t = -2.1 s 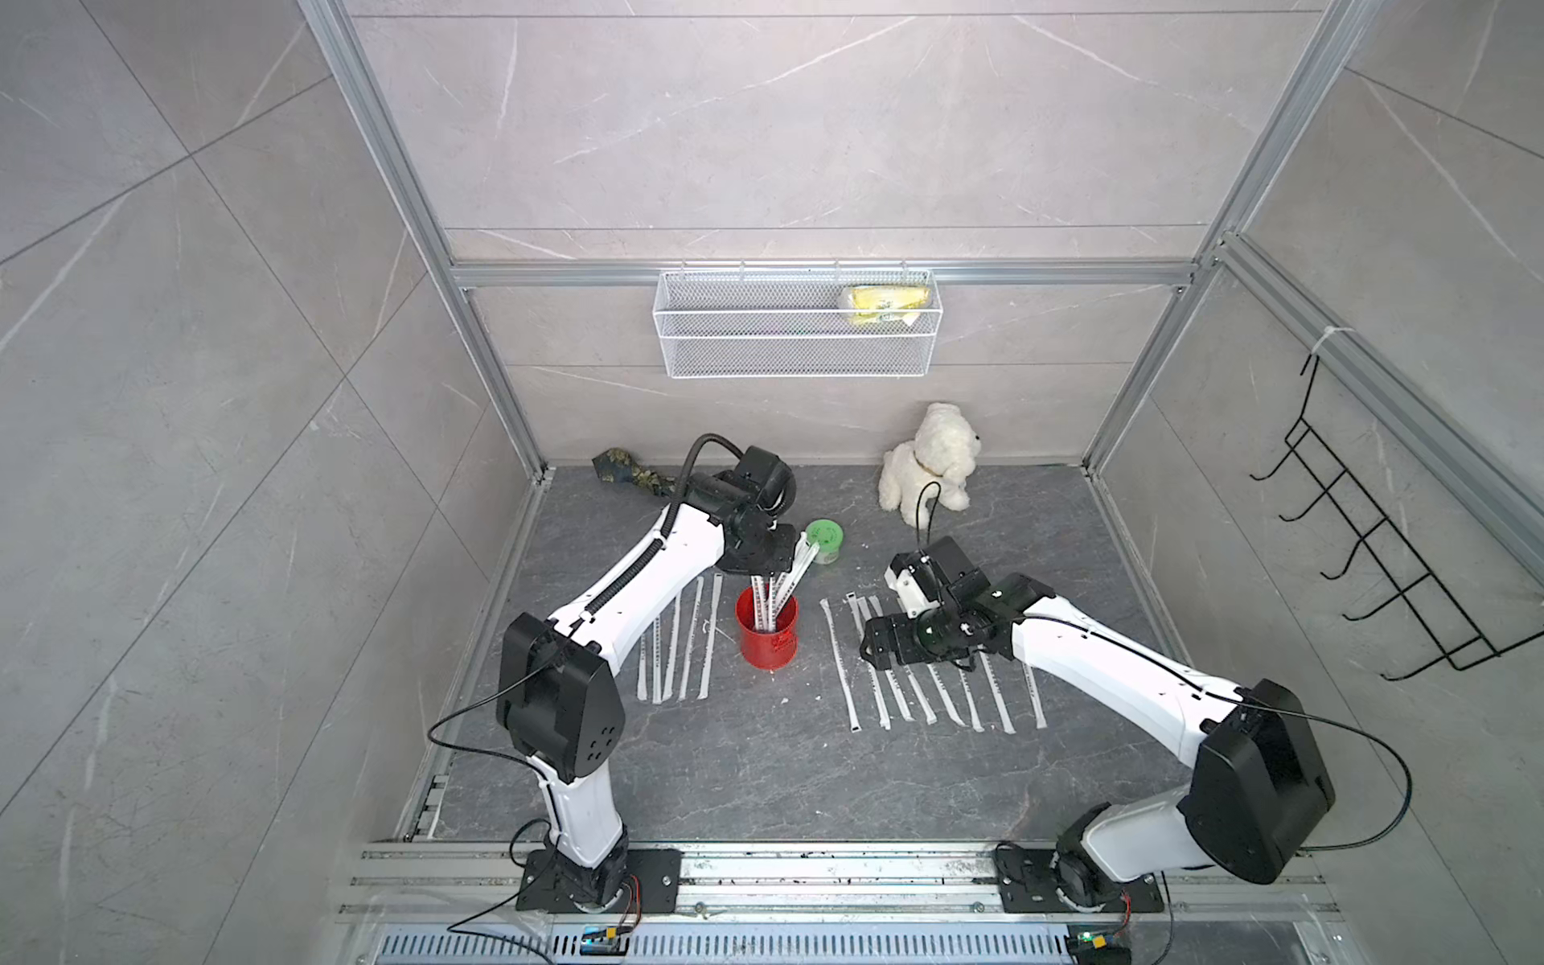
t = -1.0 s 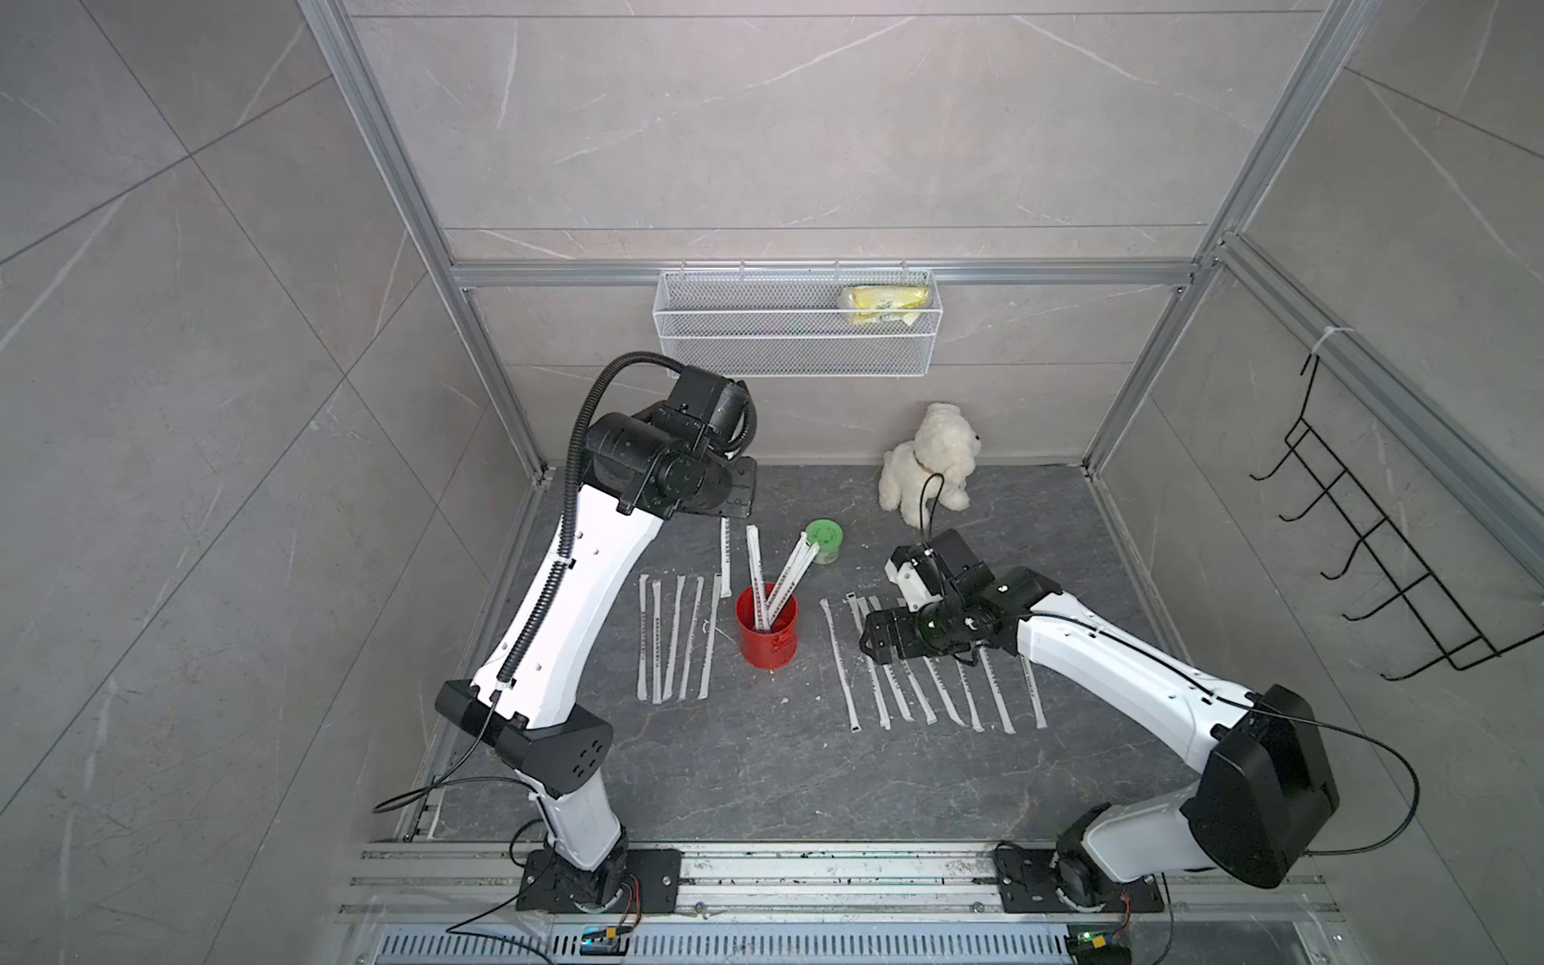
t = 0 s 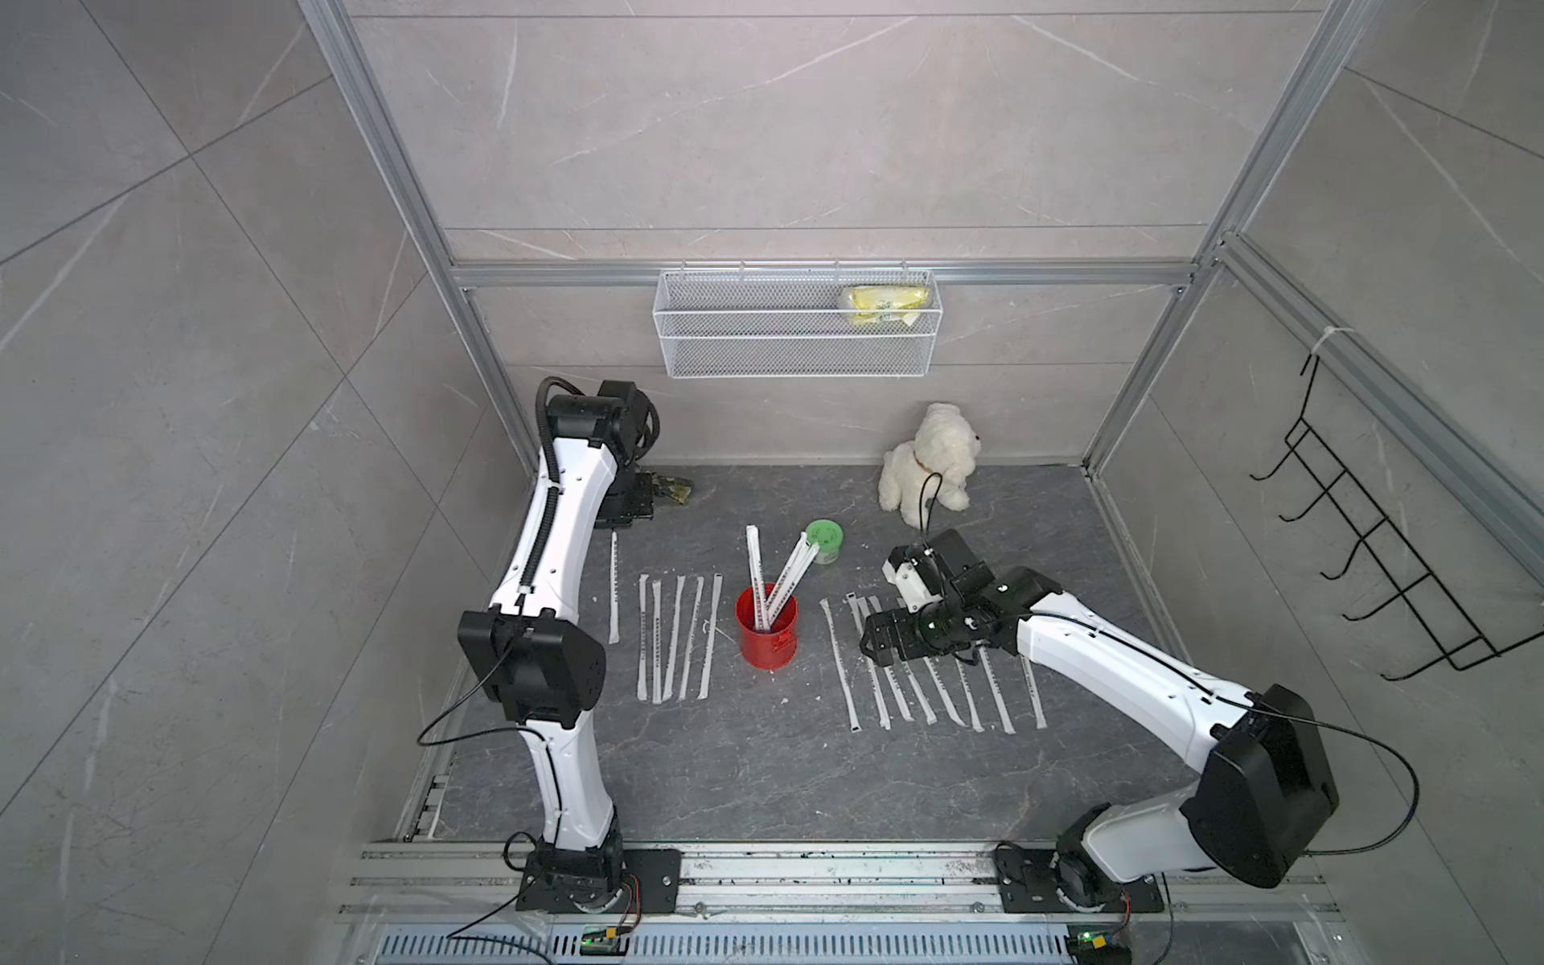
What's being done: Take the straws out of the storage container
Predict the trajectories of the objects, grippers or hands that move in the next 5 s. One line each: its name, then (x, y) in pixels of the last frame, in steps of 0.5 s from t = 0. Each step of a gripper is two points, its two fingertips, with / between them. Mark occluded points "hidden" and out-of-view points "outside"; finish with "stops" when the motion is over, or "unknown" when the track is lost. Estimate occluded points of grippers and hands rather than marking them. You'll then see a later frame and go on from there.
white paper-wrapped straw: (613, 584) (616, 610) (620, 637) stops
robot's left gripper: (615, 527)/(616, 527) (620, 566)/(621, 566) (622, 589)/(623, 589) (625, 597)/(627, 597) (623, 597)/(626, 596) (625, 605)/(629, 605) (622, 605)/(630, 605) (666, 554)/(676, 553) (742, 579)/(766, 579) (763, 582)/(782, 583) (770, 565)/(789, 567)

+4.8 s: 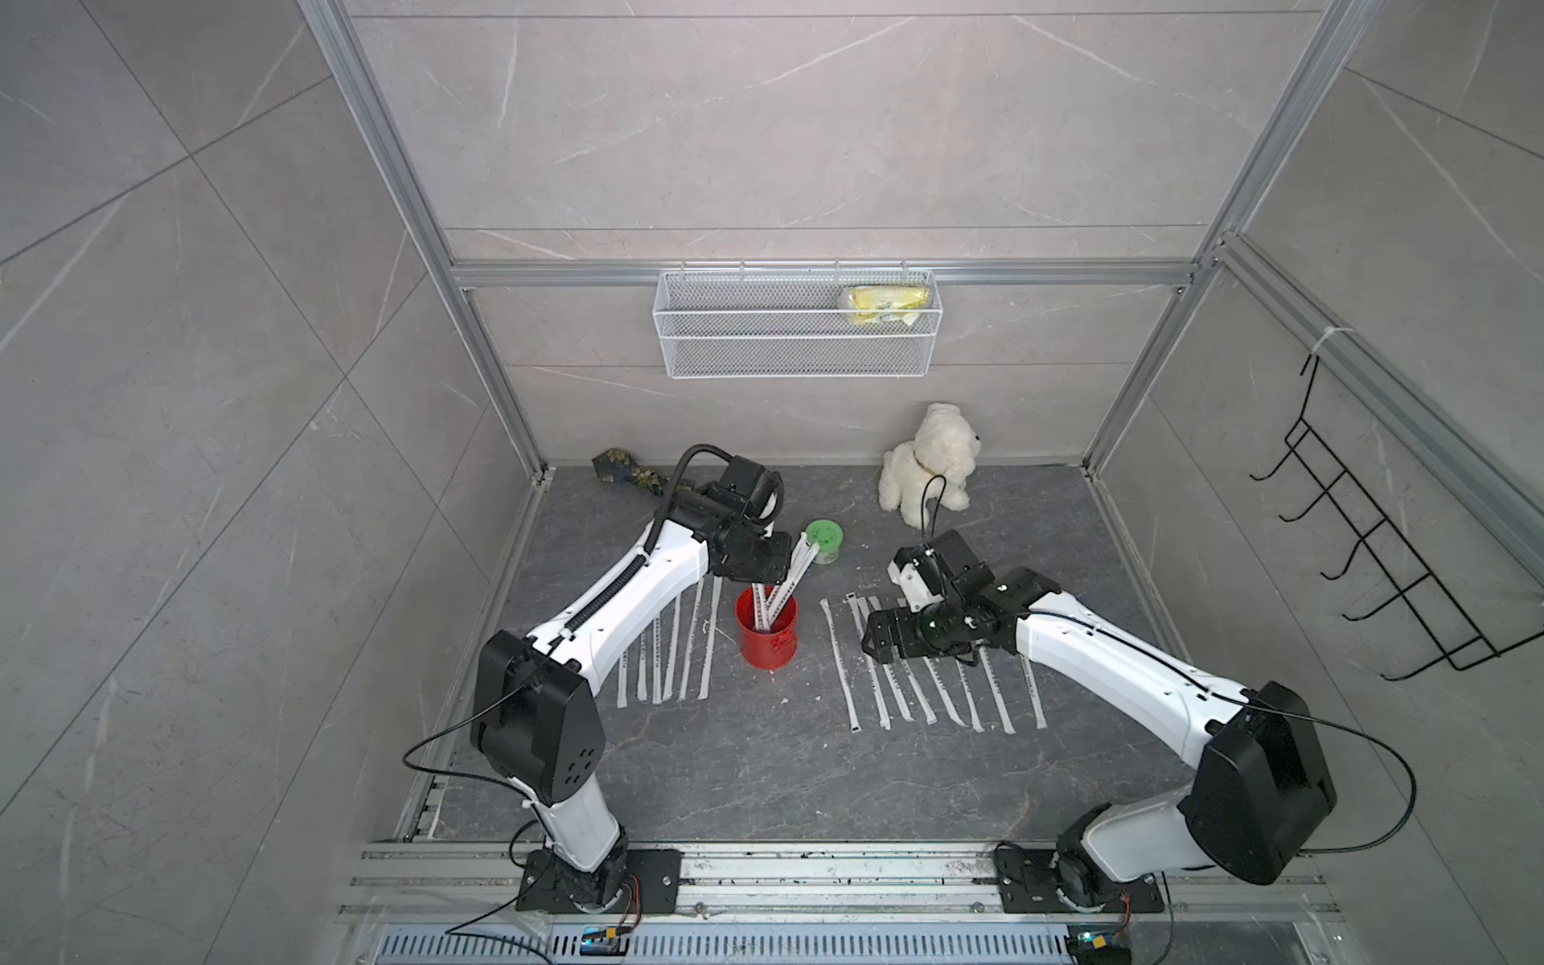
white paper-wrapped straw: (757, 581) (757, 581) (757, 582) (756, 585) (753, 586) (750, 586) (748, 588) (740, 598) stops
white paper-wrapped straw: (755, 584) (755, 584) (755, 585) (753, 587) (750, 589) (750, 589) (746, 591) (737, 602) stops
robot's left gripper: (769, 569)/(787, 570) (772, 560)/(790, 562) (773, 562)/(791, 564) (779, 567)/(797, 569) (783, 570)/(801, 572) (784, 564)/(801, 567) (786, 565)/(802, 567) (785, 564)/(791, 565) (781, 564)/(785, 565) (776, 549)/(781, 550) (770, 535)/(775, 536)

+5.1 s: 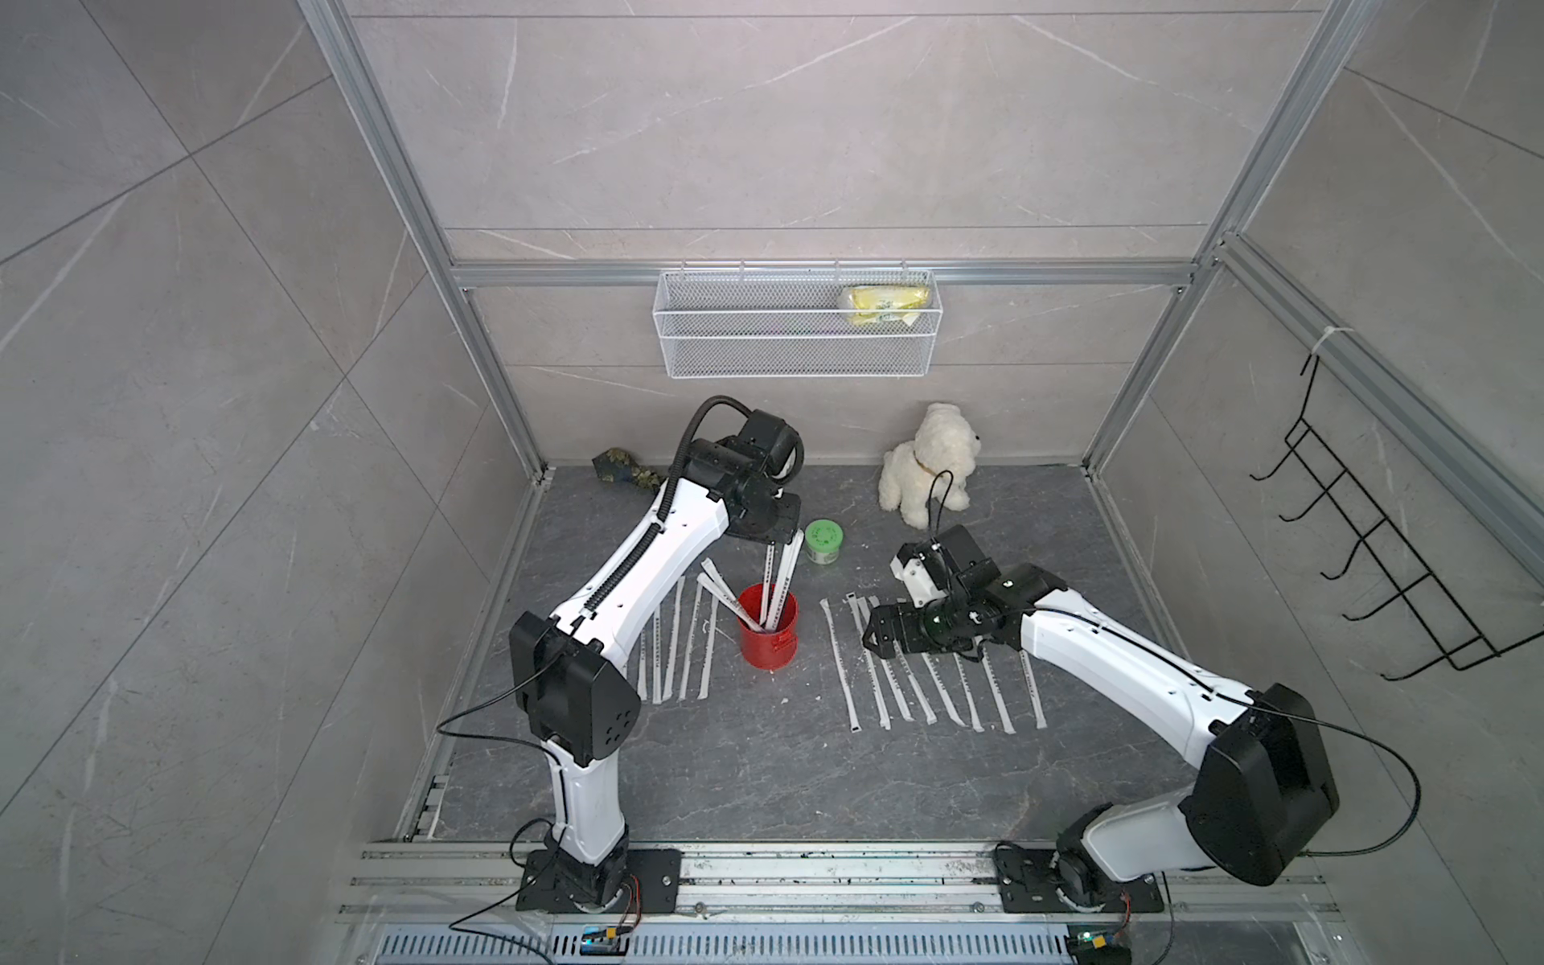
white paper-wrapped straw: (767, 584) (759, 544) (705, 520) (645, 522) (602, 554) (597, 589) (603, 625) (603, 634) (608, 647) stops
robot's left gripper: (771, 529)/(776, 529) (759, 500)/(764, 501) (703, 445)/(708, 445) (614, 466)/(618, 466) (590, 499)/(594, 499) (591, 540)/(595, 540) (603, 582)/(607, 582) (603, 592)/(607, 591) (606, 609)/(611, 609) (602, 606)/(611, 606) (611, 585)/(626, 583)

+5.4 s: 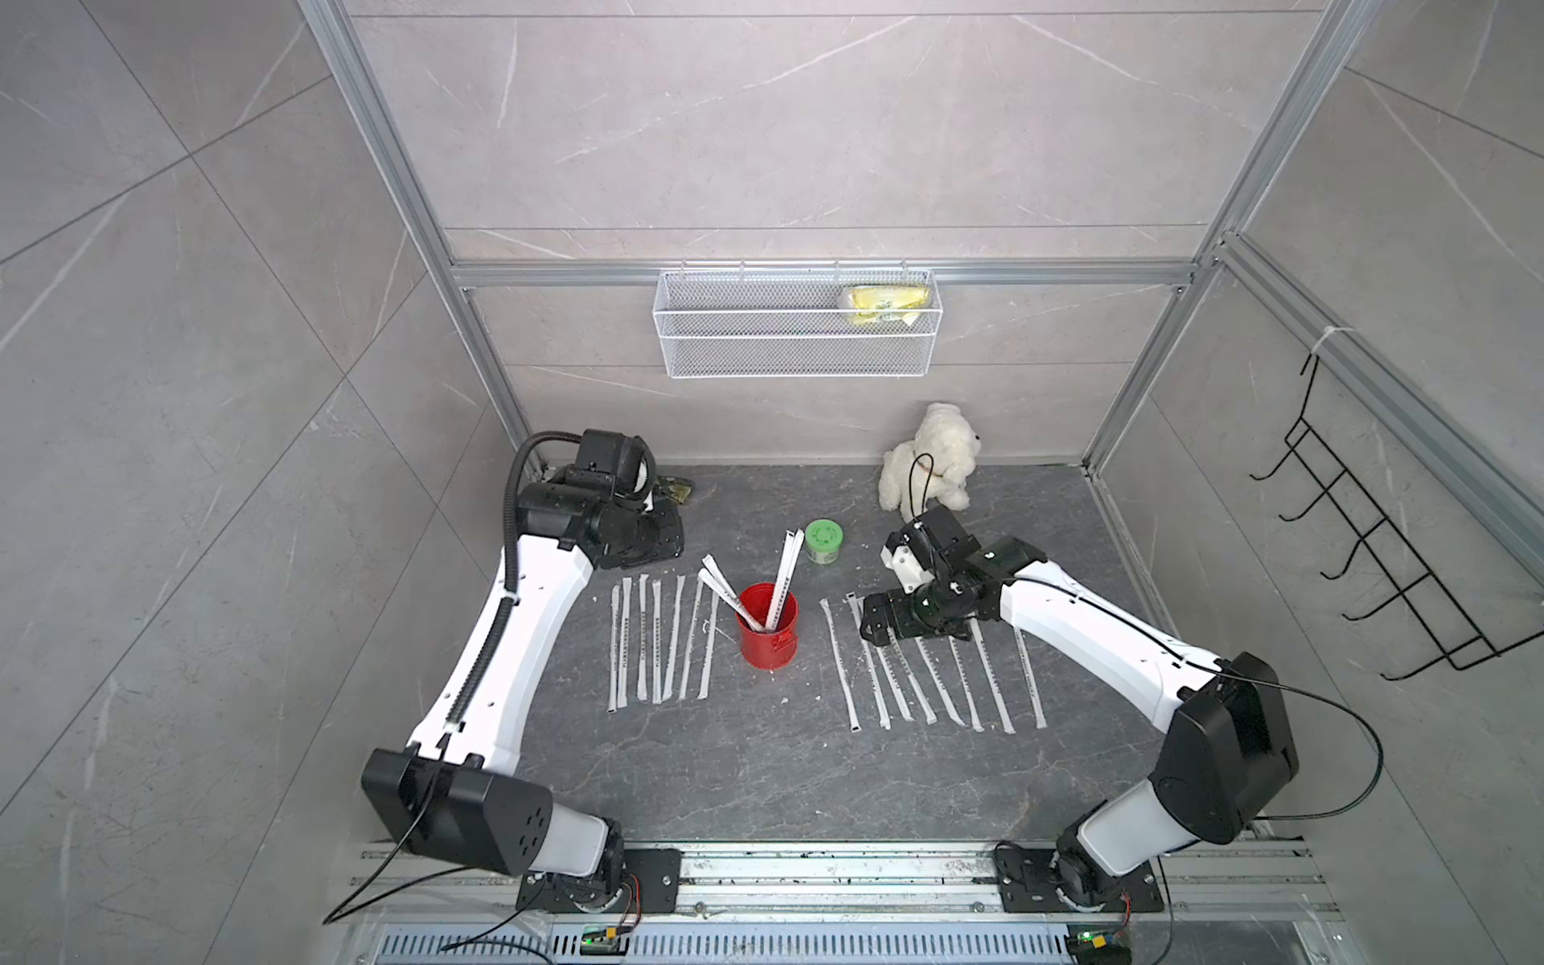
robot's left gripper: (661, 545)/(683, 540) (735, 555)/(758, 554) (766, 561)/(786, 561) (774, 562)/(789, 562) (770, 563)/(784, 563) (772, 560)/(778, 561) (774, 562)/(776, 562) (770, 559)/(772, 559) (764, 551)/(766, 551) (764, 533)/(766, 533) (762, 537)/(764, 537)

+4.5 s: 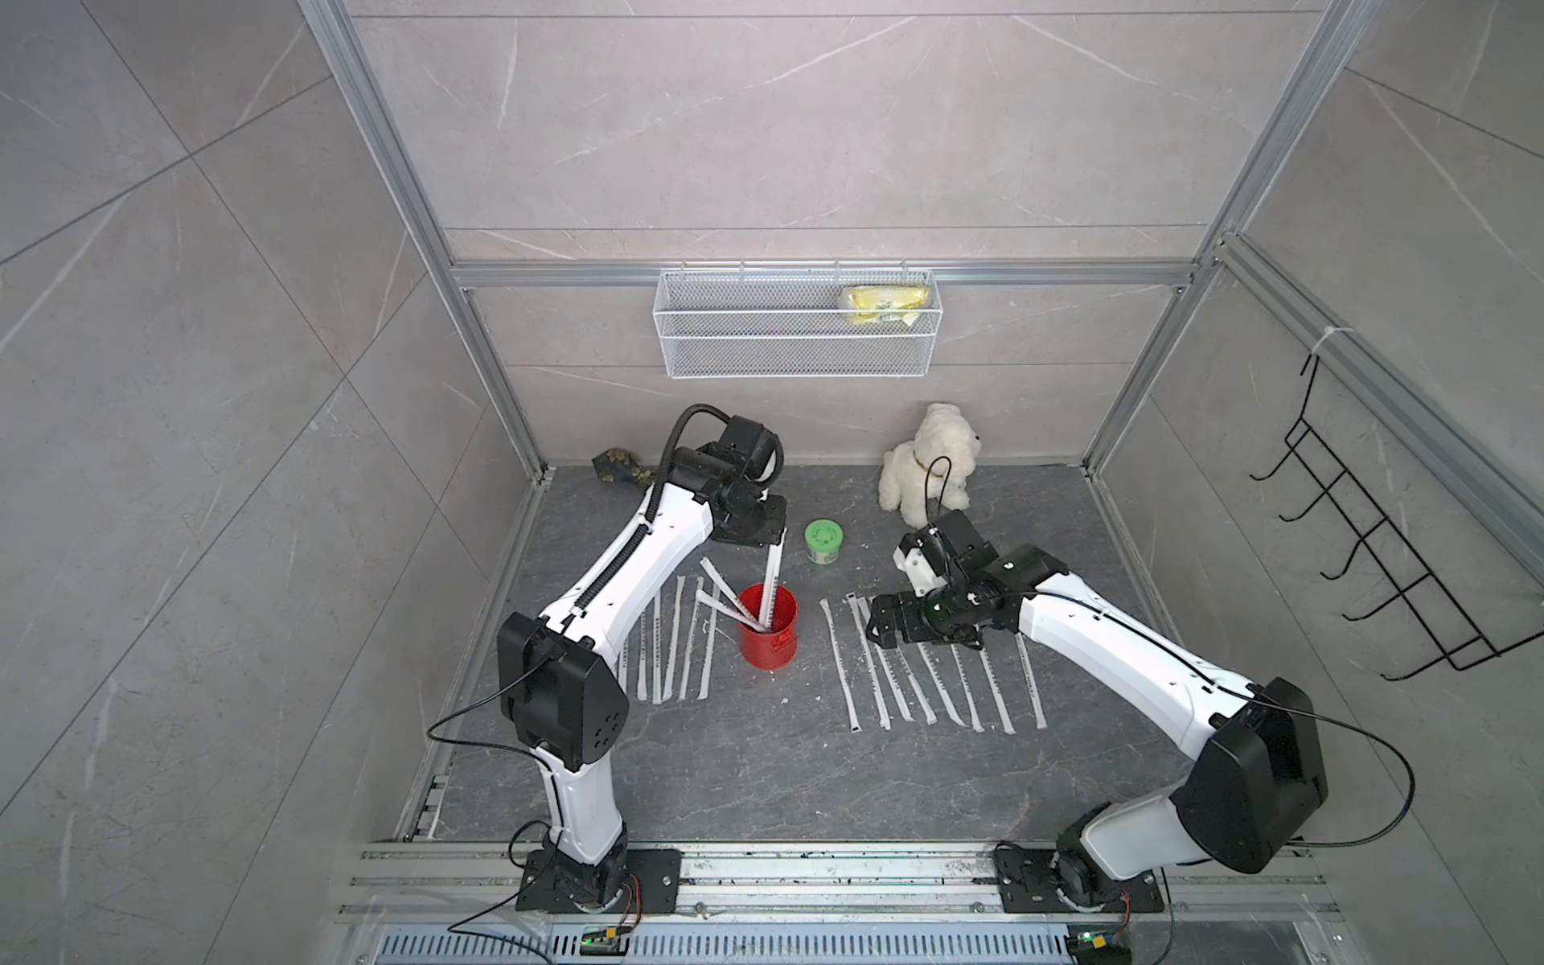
white paper-wrapped straw: (770, 586) (770, 586) (769, 588) (768, 591) (767, 593) (767, 596) (764, 598) (762, 598) (755, 593) (753, 572) (729, 521)
robot's left gripper: (764, 533)/(766, 533) (762, 537)/(764, 537) (759, 535)/(762, 535) (759, 553)/(770, 554) (766, 556)/(776, 557) (763, 560)/(774, 561) (763, 560)/(769, 561) (764, 562)/(765, 562) (756, 551)/(757, 551) (751, 513)/(751, 513) (727, 458)/(727, 458)

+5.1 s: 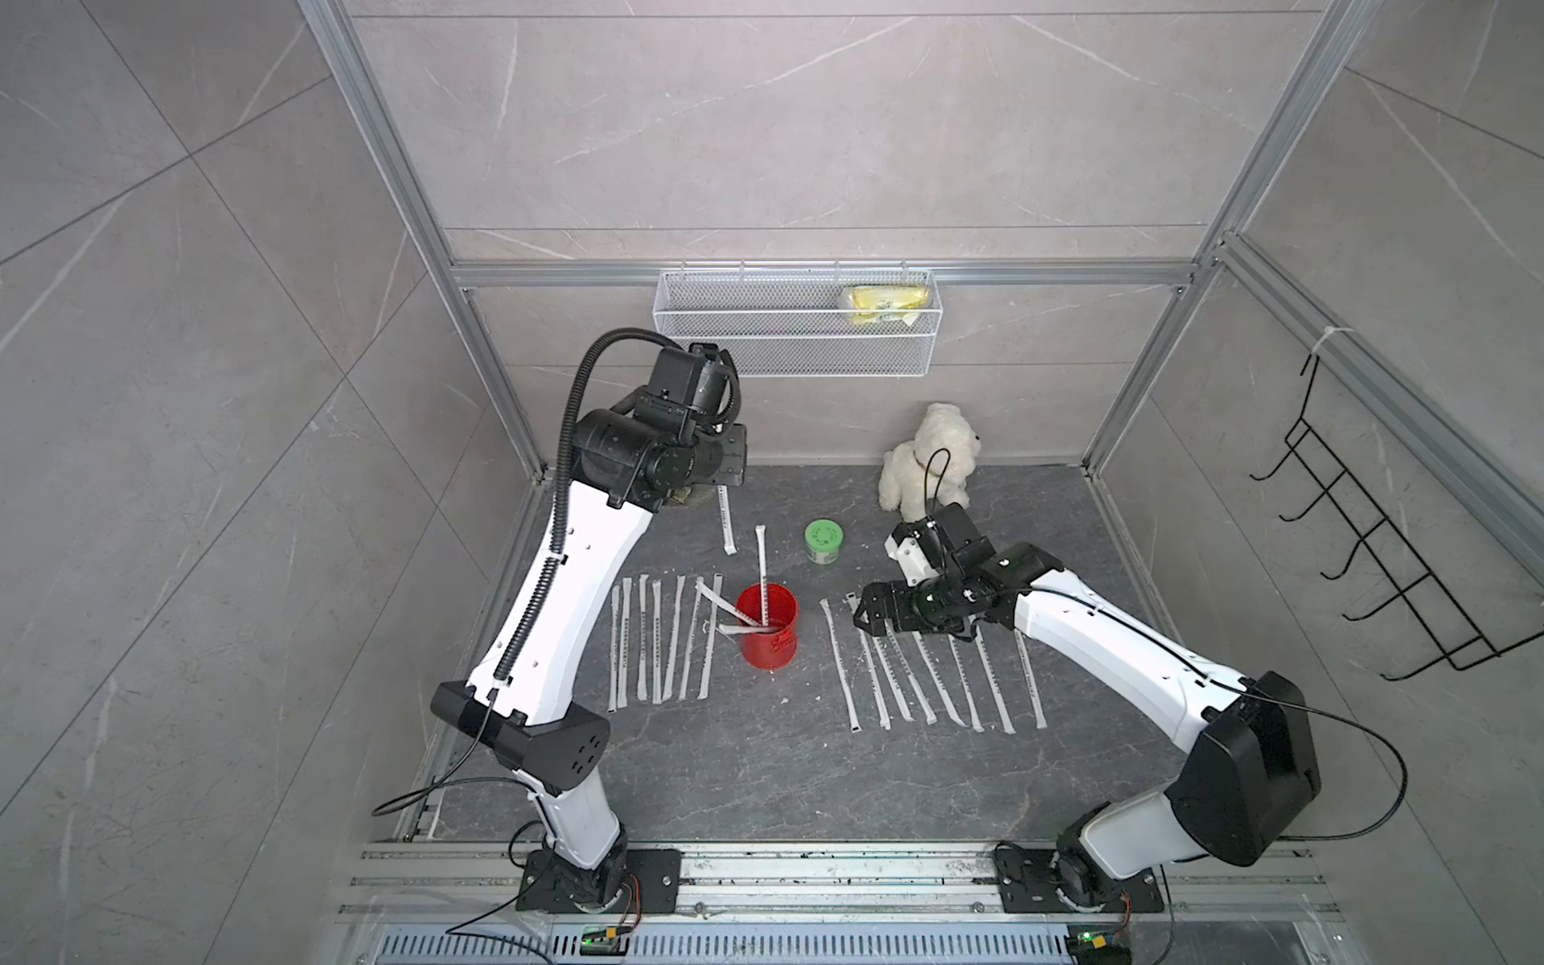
white paper-wrapped straw: (726, 514) (639, 538) hidden (598, 634) stops
robot's left gripper: (717, 450)/(717, 450) (572, 463)/(572, 463) (575, 527)/(575, 527) (597, 585)/(597, 585) (599, 596)/(599, 596) (587, 599)/(591, 598) (583, 602)/(593, 602) (588, 596)/(602, 595) (624, 541)/(640, 535) (632, 558)/(648, 551) (630, 559)/(647, 552)
robot's right gripper: (855, 621)/(909, 621) (859, 603)/(914, 598) (850, 618)/(903, 610) (845, 619)/(897, 610) (844, 622)/(896, 614) (842, 622)/(893, 613) (841, 618)/(893, 610) (829, 604)/(880, 594) (779, 560)/(806, 551) (757, 579)/(782, 570) (748, 572)/(765, 567)

